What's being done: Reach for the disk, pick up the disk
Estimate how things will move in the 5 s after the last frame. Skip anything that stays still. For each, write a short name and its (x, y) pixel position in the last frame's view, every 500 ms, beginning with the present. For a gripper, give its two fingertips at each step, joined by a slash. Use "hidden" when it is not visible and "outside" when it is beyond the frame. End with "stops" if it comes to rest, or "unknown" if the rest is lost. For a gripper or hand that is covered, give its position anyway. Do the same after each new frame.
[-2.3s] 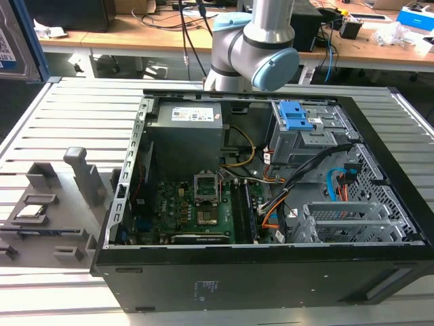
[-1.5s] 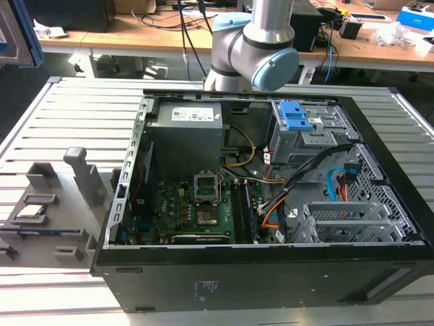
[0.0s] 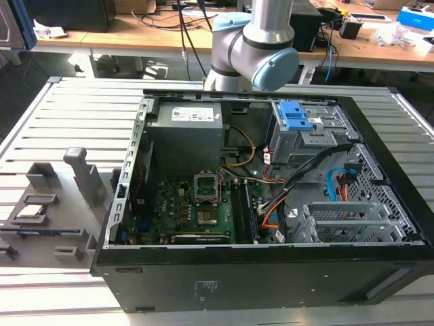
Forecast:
hard disk in blue caddy: (0, 0) (0, 0) (0, 0) (0, 0) (9, 2) (18, 6) (28, 10) (47, 17) (58, 22) (69, 34) (81, 41)
gripper: outside outside outside outside outside outside outside outside outside outside (52, 3)/(45, 10)

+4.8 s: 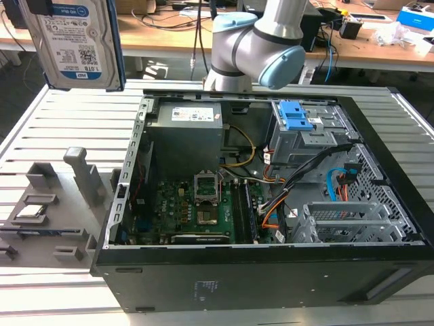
hard disk in blue caddy: (75, 41) (91, 42) (106, 44) (122, 45) (138, 46) (155, 46) (170, 46) (190, 46) (202, 46) (212, 46) (224, 46)
gripper: outside/(40, 7) (61, 6)/(54, 13) (82, 8)/(76, 15) (100, 8)/(95, 16) (122, 9)/(118, 16) (135, 9)/(132, 17) (152, 10)/(151, 17) (170, 10)/(170, 17) (186, 11)/(186, 18) (197, 11)/(198, 18) (213, 12)/(215, 19)

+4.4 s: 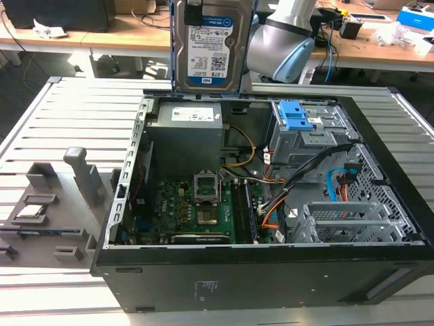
hard disk in blue caddy: (210, 46) (221, 46) (232, 46) (244, 47) (251, 48) (253, 51) (255, 54) (255, 56) (257, 58) (258, 61) (259, 63)
gripper: (195, 11)/(195, 18) (211, 12)/(212, 19) (224, 12)/(226, 19) (236, 13)/(239, 20) (237, 14)/(240, 22) (237, 16)/(240, 24) (238, 19)/(241, 27) (239, 21)/(242, 29) (240, 24)/(243, 32) (240, 26)/(244, 34) (241, 28)/(244, 37)

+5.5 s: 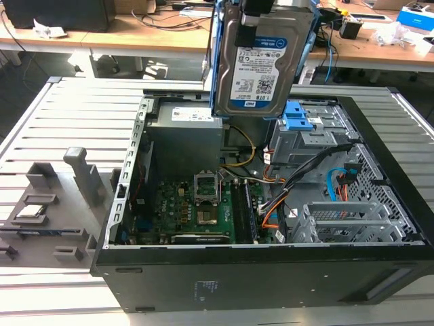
hard disk in blue caddy: (260, 66) (261, 70) (263, 73) (264, 75) (265, 78) (266, 80) (268, 83) (269, 86) (271, 90) (272, 94) (273, 98)
gripper: (242, 30)/(245, 39) (243, 33)/(246, 43) (244, 36)/(248, 46) (245, 39)/(249, 49) (245, 41)/(249, 52) (246, 43)/(250, 54) (247, 46)/(252, 58) (248, 49)/(253, 60) (249, 52)/(254, 64) (251, 58)/(256, 71) (252, 59)/(256, 74)

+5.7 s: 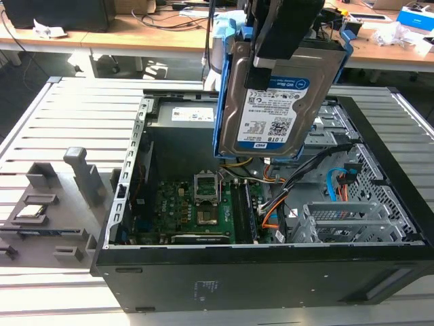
hard disk in blue caddy: (275, 105) (279, 113) (282, 121) (285, 129) (290, 140) (294, 149) (298, 160) (302, 170) (306, 181) (309, 189) (313, 199)
gripper: (254, 64)/(258, 80) (257, 72)/(260, 89) (259, 82)/(264, 100) (261, 88)/(266, 108) (264, 97)/(269, 118) (266, 105)/(272, 127) (270, 116)/(276, 141) (273, 126)/(279, 153) (276, 135)/(283, 164) (278, 143)/(286, 173) (281, 152)/(289, 185)

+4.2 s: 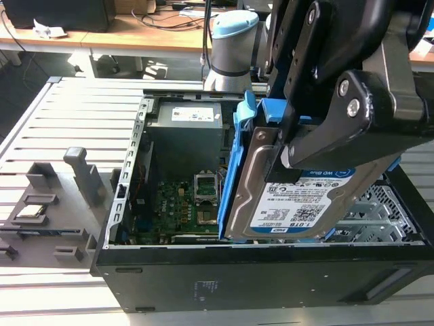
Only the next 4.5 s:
hard disk in blue caddy: (307, 185) (311, 193) (315, 204) (321, 218) (340, 210) (353, 201) (358, 188) (364, 175) (369, 162) (374, 149)
gripper: (277, 138)/(284, 168) (279, 146)/(287, 178) (282, 156)/(290, 190) (286, 168)/(296, 205) (302, 169)/(313, 205) (325, 153)/(337, 184) (335, 138)/(347, 165) (344, 128)/(356, 152) (354, 119)/(366, 141) (359, 113)/(371, 133)

